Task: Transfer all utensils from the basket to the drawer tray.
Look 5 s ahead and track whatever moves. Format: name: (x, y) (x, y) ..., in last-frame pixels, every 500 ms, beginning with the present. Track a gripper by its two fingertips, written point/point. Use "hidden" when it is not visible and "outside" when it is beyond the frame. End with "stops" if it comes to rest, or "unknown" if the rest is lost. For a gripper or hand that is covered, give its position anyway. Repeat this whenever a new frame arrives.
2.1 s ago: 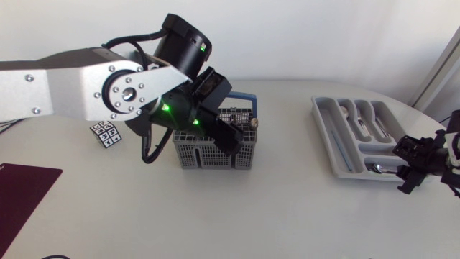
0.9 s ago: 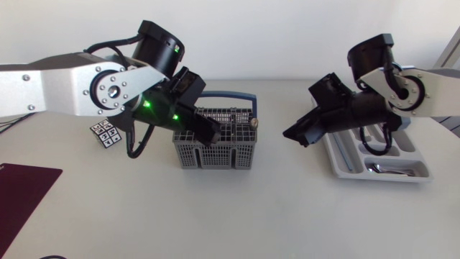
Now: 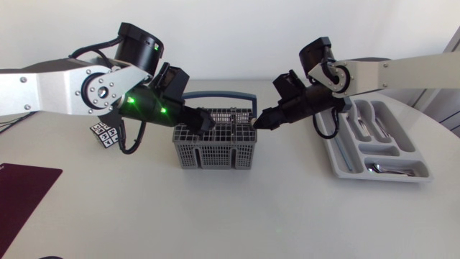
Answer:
small metal spoon: (252, 134) (252, 134) (251, 133) (253, 121) (256, 106) (286, 109) (342, 132) (393, 156) (394, 167) (390, 170) (390, 170)
robot's right gripper: (253, 128)/(261, 125) (252, 129)/(255, 127) (251, 129)/(251, 128) (251, 118)/(251, 118) (254, 101)/(254, 101) (276, 92)/(276, 92) (345, 137)/(345, 137) (392, 153)/(392, 153) (391, 169)/(397, 164) (377, 169)/(396, 154) (364, 164)/(385, 148)

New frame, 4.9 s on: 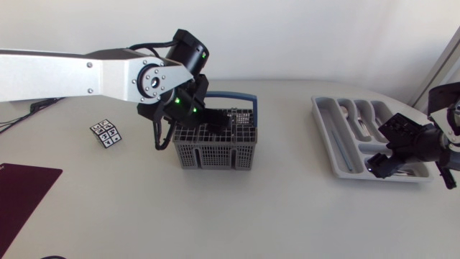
robot's left gripper: (198, 123)/(222, 128) (204, 126)/(227, 131) (205, 128)/(224, 131) (205, 127)/(221, 130) (204, 121)/(220, 124) (206, 118)/(221, 121) (209, 122)/(217, 124) (210, 122)/(214, 123) (215, 123)/(215, 123) (213, 115)/(213, 115) (208, 108)/(208, 108)
robot's right gripper: (366, 165)/(386, 149) (358, 163)/(378, 147) (353, 163)/(373, 146) stops

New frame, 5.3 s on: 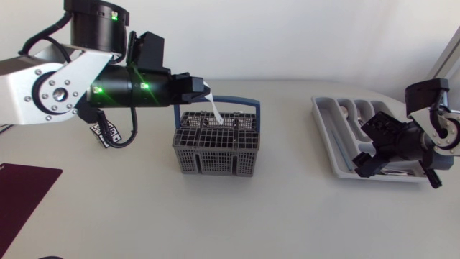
white plastic spoon: (213, 103) (230, 127) (248, 150) (265, 174) (267, 175) (265, 176) (288, 173) (353, 159) hidden hidden (394, 170)
robot's left gripper: (210, 90)/(210, 90) (217, 110)/(217, 110) (241, 139)/(242, 140) (266, 172)/(266, 172) (270, 174)/(270, 174) (266, 172)/(266, 172) (251, 109)/(268, 134) (209, 93)/(233, 114) (185, 96)/(209, 114) (178, 105)/(201, 121) (165, 108)/(188, 123)
robot's right gripper: (353, 163)/(373, 146) (347, 166)/(367, 147) (314, 180)/(326, 151) (273, 197)/(279, 158) (258, 194)/(260, 173) (259, 184)/(259, 181) (274, 188)/(274, 188) (353, 163)/(353, 162) (397, 156)/(397, 156) (400, 166)/(402, 164) (399, 172)/(416, 153)

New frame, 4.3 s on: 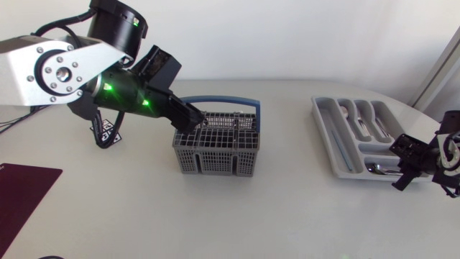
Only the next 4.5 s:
robot's left gripper: (181, 102)/(205, 119) (172, 105)/(196, 121) (155, 118)/(178, 132) (148, 136)/(171, 149) (137, 139)/(162, 152) (126, 136)/(154, 152) (100, 138)/(133, 153) (81, 144)/(118, 156) (69, 153)/(108, 161) (59, 157)/(98, 160)
robot's right gripper: (401, 162)/(401, 162) (398, 171)/(411, 156) (374, 166)/(394, 145) (313, 171)/(332, 150) (292, 171)/(312, 151) (309, 161)/(335, 140) (332, 164)/(364, 144) (350, 165)/(389, 150) (358, 162)/(400, 157) (362, 161)/(403, 160)

